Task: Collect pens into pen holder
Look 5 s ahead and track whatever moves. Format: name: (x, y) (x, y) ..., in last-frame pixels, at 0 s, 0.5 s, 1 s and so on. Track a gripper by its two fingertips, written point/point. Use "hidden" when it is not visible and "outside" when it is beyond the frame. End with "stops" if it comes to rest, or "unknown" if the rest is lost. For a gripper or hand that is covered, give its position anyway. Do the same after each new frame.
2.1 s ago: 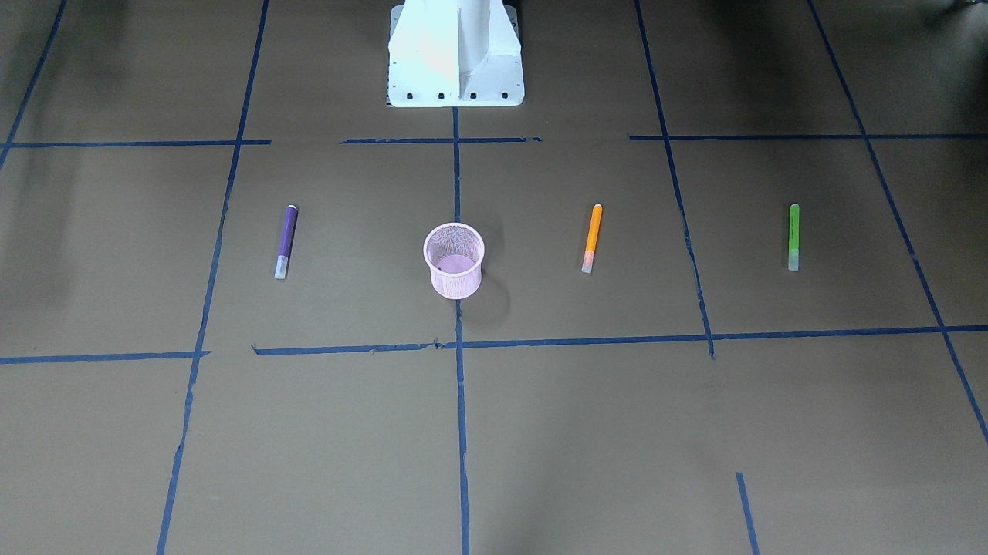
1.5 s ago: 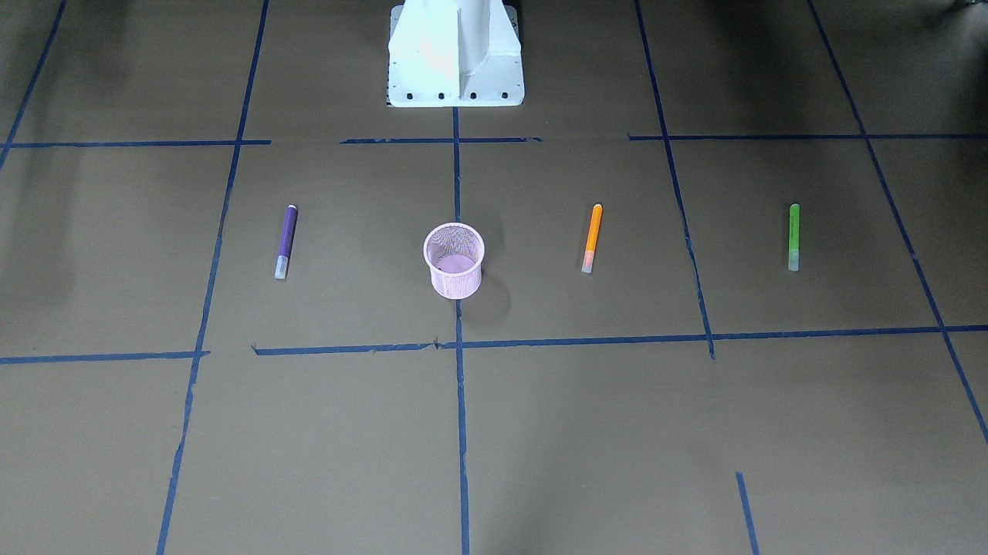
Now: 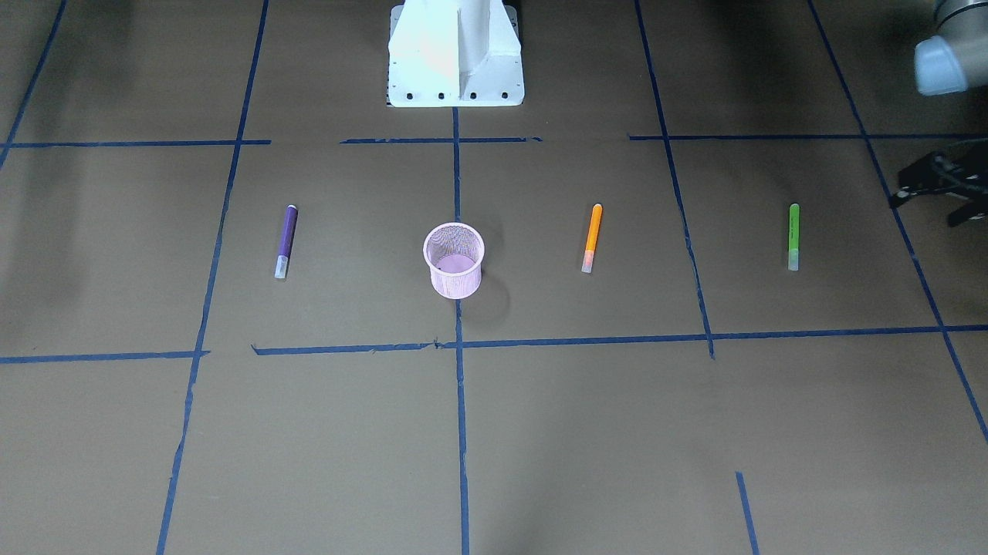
robot's left gripper: (959, 221)/(904, 204) (857, 248)/(807, 229) (822, 251)/(776, 235) (815, 249)/(776, 236) (813, 252)/(777, 241) (817, 256)/(784, 246) (816, 260)/(783, 250) (812, 260)/(785, 253) (802, 257)/(788, 254) (799, 256)/(784, 252) (791, 256)/(782, 253)

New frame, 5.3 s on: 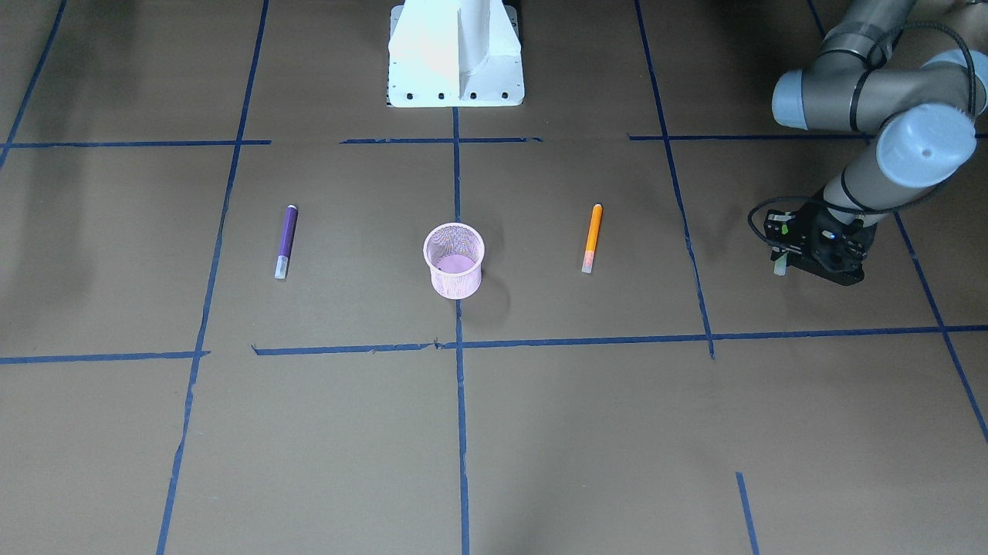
green highlighter pen: (784, 245) (744, 248) (661, 242) (576, 236) (492, 230) (465, 244) (454, 260) stops
robot's left gripper: (785, 261)/(775, 257) (734, 263)/(723, 257) (644, 252)/(634, 244) (544, 249)/(534, 240) (482, 237)/(471, 231) (446, 236)/(435, 232) (446, 245)/(426, 237) (473, 255)/(427, 238) (565, 300)/(517, 281) (637, 310)/(578, 286) (645, 310)/(586, 286)

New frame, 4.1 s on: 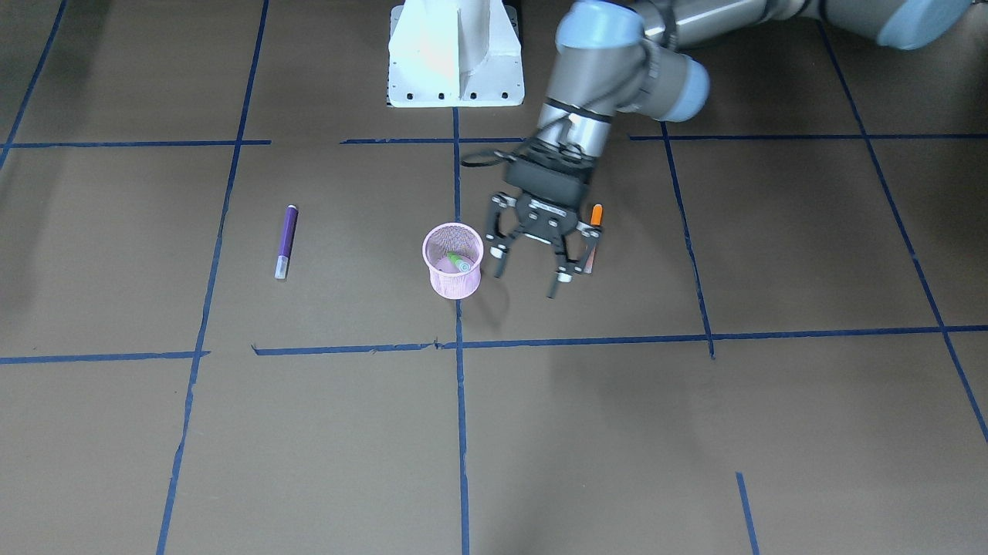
robot's left gripper: (587, 307)/(539, 287) (642, 310)/(582, 286) stops

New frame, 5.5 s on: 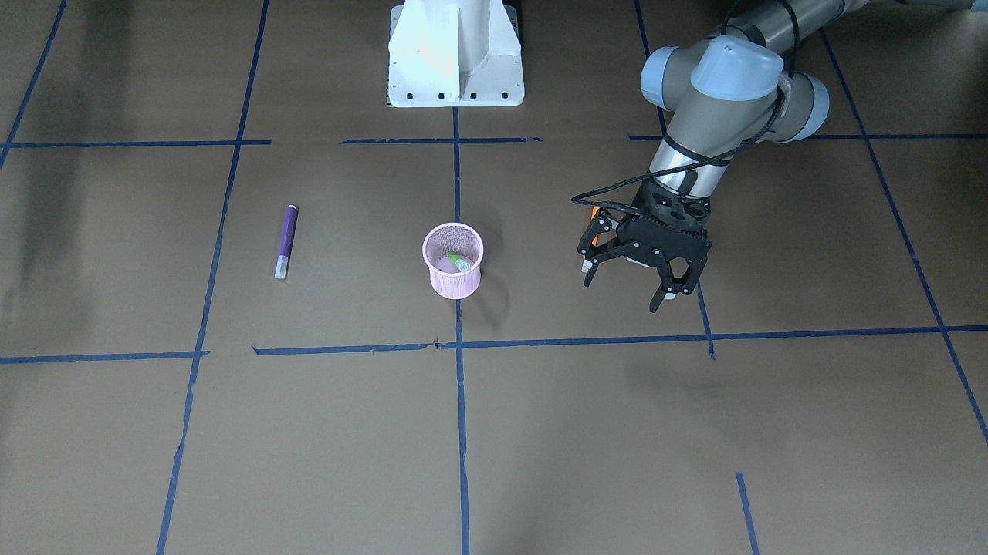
yellow highlighter pen: hidden hidden (299, 243) (390, 227) (410, 235) (431, 242) (448, 249) (450, 255) stops
robot's left gripper: (648, 309)/(588, 285) (649, 309)/(589, 285) (648, 309)/(588, 285) (647, 309)/(587, 285) (646, 308)/(587, 284) (646, 308)/(587, 284) (646, 308)/(587, 284) (646, 308)/(587, 285) (646, 305)/(587, 284) (646, 279)/(589, 262) (625, 252)/(572, 237)
robot's right gripper: outside (116, 276)/(103, 279) (319, 242)/(307, 246) (406, 222)/(394, 225) (432, 222)/(420, 224) (453, 245)/(441, 246) (456, 249)/(445, 251) (457, 247)/(440, 249) (473, 235)/(417, 243) (454, 226)/(394, 235) (402, 241)/(340, 246)

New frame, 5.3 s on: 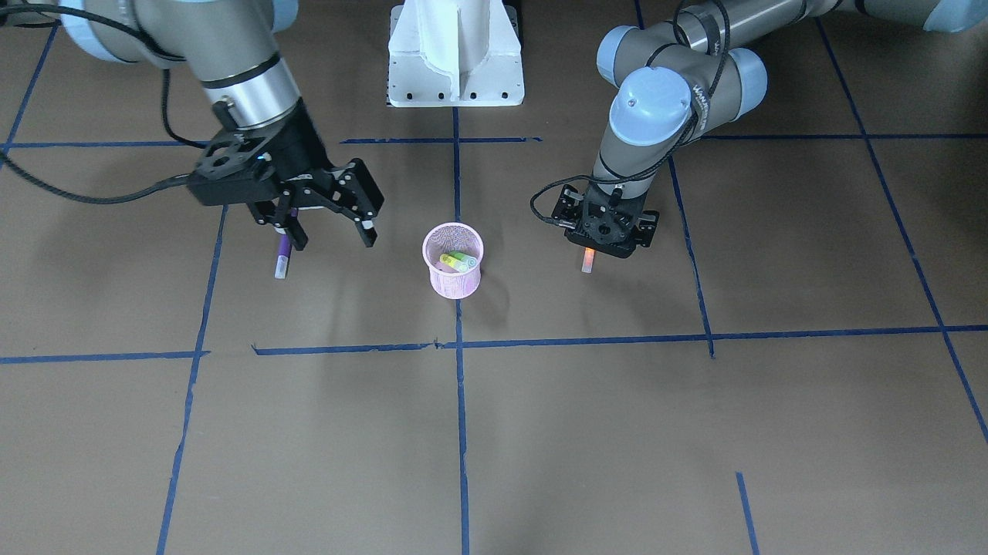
orange highlighter pen: (591, 237) (591, 237) (591, 237) (591, 237) hidden hidden hidden hidden hidden (511, 233) (497, 241)
robot's left gripper: (622, 250)/(572, 230) (618, 259)/(574, 235) (608, 254)/(573, 235) (607, 250)/(572, 234) (607, 251)/(574, 237) (604, 251)/(576, 239) (604, 252)/(577, 240) (598, 251)/(584, 244) (585, 246)/(576, 242) (526, 234)/(516, 230) (486, 249)/(474, 244)

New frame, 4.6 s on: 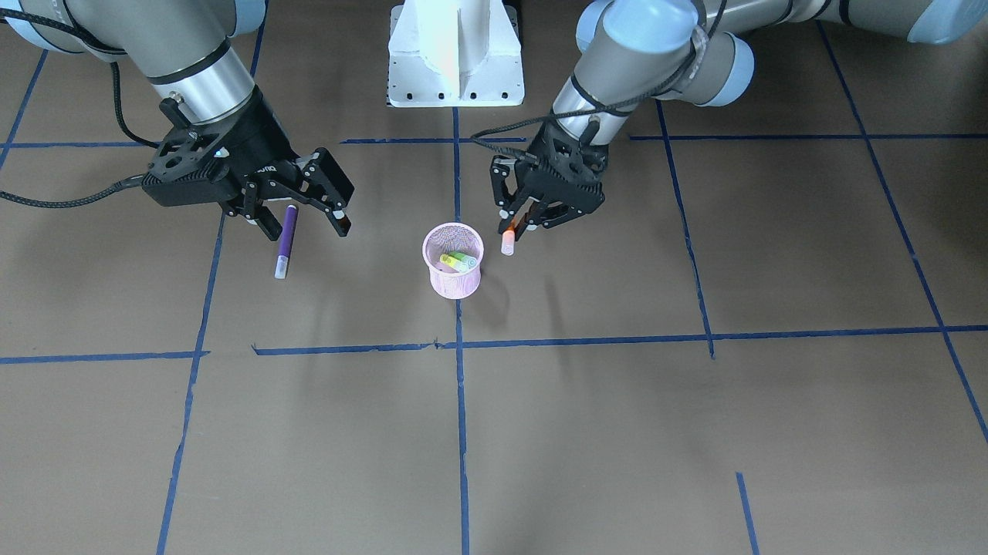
orange highlighter pen: (511, 233) (493, 243) (475, 254) (459, 261) (448, 256) stops
robot's left gripper: (513, 236)/(502, 231) (476, 249)/(465, 244) (465, 258)/(454, 253) (473, 267)/(448, 257) (492, 264)/(433, 239) (502, 267)/(441, 241) (550, 281)/(492, 261) (574, 284)/(518, 267) stops
robot's right gripper: (346, 231)/(282, 236) (350, 232)/(286, 237) (349, 233)/(286, 238) (348, 233)/(285, 238) (345, 234)/(282, 239) (367, 232)/(307, 235) (365, 227)/(309, 227) (321, 228)/(264, 228) (300, 245)/(247, 244) (304, 252)/(261, 249) (307, 243)/(270, 241)

